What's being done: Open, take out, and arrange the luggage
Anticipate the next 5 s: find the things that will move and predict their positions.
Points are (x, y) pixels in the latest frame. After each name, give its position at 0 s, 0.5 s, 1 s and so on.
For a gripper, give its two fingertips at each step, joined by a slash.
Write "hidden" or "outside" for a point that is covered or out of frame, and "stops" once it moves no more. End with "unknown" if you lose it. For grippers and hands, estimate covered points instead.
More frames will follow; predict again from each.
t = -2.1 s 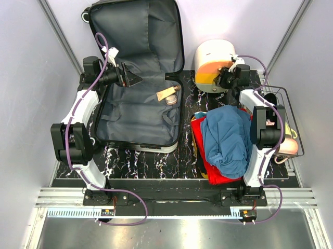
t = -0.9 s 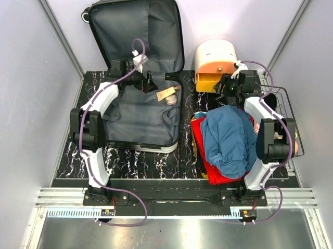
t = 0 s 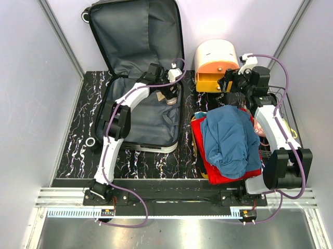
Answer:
beige cosmetic tube: (168, 93) (165, 77) (162, 61) (164, 63) (166, 64) (176, 65) (206, 66) (212, 71) (213, 76) (212, 79) (212, 79)
robot's left gripper: (171, 87)/(176, 95) (166, 84)/(169, 87) (162, 51)/(165, 51) (164, 55)/(167, 54) (166, 54)/(168, 54) (159, 54)/(167, 54) (140, 55)/(150, 55) (139, 57)/(149, 56) (137, 59)/(147, 58) (137, 59)/(147, 58) (134, 62)/(144, 61)
robot's right gripper: (218, 81)/(232, 79) (214, 80)/(226, 78) (171, 75)/(181, 70) (165, 60)/(174, 55) (163, 65)/(169, 61) (172, 65)/(172, 65) (210, 67)/(210, 67) (213, 74)/(213, 74) (216, 75)/(216, 75) (215, 78)/(218, 69) (214, 89)/(216, 86)

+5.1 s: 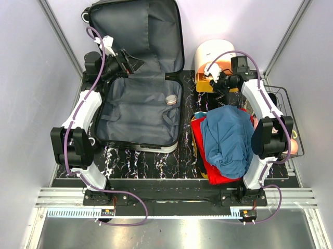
robot's left gripper: (133, 62)/(144, 61) (130, 65)/(141, 64) (129, 66)/(140, 64) (130, 66)/(140, 65) (130, 66)/(140, 65) (130, 66)/(140, 65) (130, 66)/(140, 65) (130, 67)/(141, 67) (149, 80)/(160, 82) (164, 95)/(172, 103) (172, 96)/(176, 104)
robot's right gripper: (214, 91)/(215, 88) (213, 82)/(214, 79) (212, 82)/(215, 78) (221, 70)/(232, 69) (220, 67)/(227, 70) (218, 67)/(224, 71) (218, 68)/(222, 71) (219, 73)/(220, 74) (216, 76)/(224, 81) (219, 70)/(232, 73) (220, 70)/(233, 71)

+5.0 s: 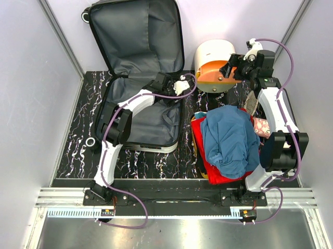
small pink cosmetic jar: hidden hidden (169, 99) (169, 99) (169, 99) (168, 96) (163, 82) (166, 99) (169, 103) (169, 100) (167, 97)
robot's left gripper: (171, 95)/(175, 103) (169, 95)/(171, 100) (164, 86)/(168, 90) (162, 92)/(174, 97) (161, 100)/(174, 102) (162, 100)/(172, 101) (160, 79)/(166, 84) (163, 98)/(165, 104) (167, 102)/(169, 107) (166, 100)/(169, 106) (148, 78)/(154, 93)
robot's right gripper: (220, 70)/(233, 71) (220, 69)/(233, 69) (217, 70)/(229, 69) (216, 70)/(228, 69) (217, 71)/(230, 70) (216, 73)/(228, 72) (197, 81)/(206, 67) (179, 105)/(178, 86) (173, 106)/(171, 96) (173, 104)/(172, 99) (172, 96)/(172, 90)

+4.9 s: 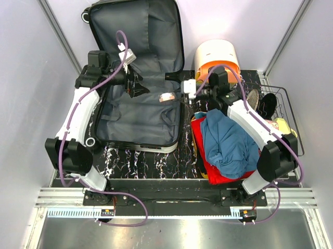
small pink cosmetic jar: (167, 97) (165, 95) (167, 93) (164, 72) (169, 69) (173, 72) (174, 74) (174, 75) (174, 74) (182, 66) (218, 57)
robot's left gripper: (144, 79)/(151, 90) (161, 86)/(164, 103) (166, 93)/(167, 97) (162, 72)/(164, 72) (168, 71)/(169, 70) (171, 74)/(172, 74) (172, 76)/(174, 75) (173, 77)/(174, 76) (173, 76)/(174, 76) (166, 75)/(171, 73) (159, 75)/(165, 73)
robot's right gripper: (172, 98)/(172, 93) (170, 94)/(170, 89) (171, 96)/(172, 89) (182, 69)/(192, 54) (172, 82)/(178, 62) (172, 82)/(176, 61) (172, 82)/(174, 64) (172, 86)/(173, 66) (171, 82)/(172, 67) (178, 73)/(182, 59) (209, 55)/(220, 48)

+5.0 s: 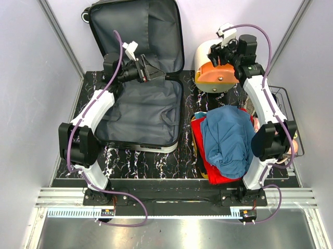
small pink cosmetic jar: (218, 57) (218, 58) (218, 62) (218, 65) (218, 66) (218, 69) (216, 70) hidden hidden hidden hidden
orange arched drawer: (219, 73) (219, 73) (219, 73) (219, 74) (219, 75) (219, 75) (219, 75) (218, 72) (218, 66) stops
robot's left gripper: (159, 75)/(165, 73) (157, 77)/(163, 74) (155, 76)/(161, 73) (155, 76)/(161, 73) (155, 76)/(161, 74) (154, 76)/(161, 74) (152, 76)/(160, 75) (145, 70)/(153, 69) (142, 71)/(151, 70) (132, 70)/(142, 70) (103, 73)/(115, 70)
robot's right gripper: (209, 55)/(220, 49) (211, 56)/(222, 52) (212, 61)/(223, 59) (213, 66)/(225, 64) (213, 66)/(226, 65) (212, 62)/(225, 61) (214, 78)/(223, 75) (213, 74)/(220, 73) (212, 66)/(219, 64) (209, 61)/(221, 58) (226, 54)/(243, 51)

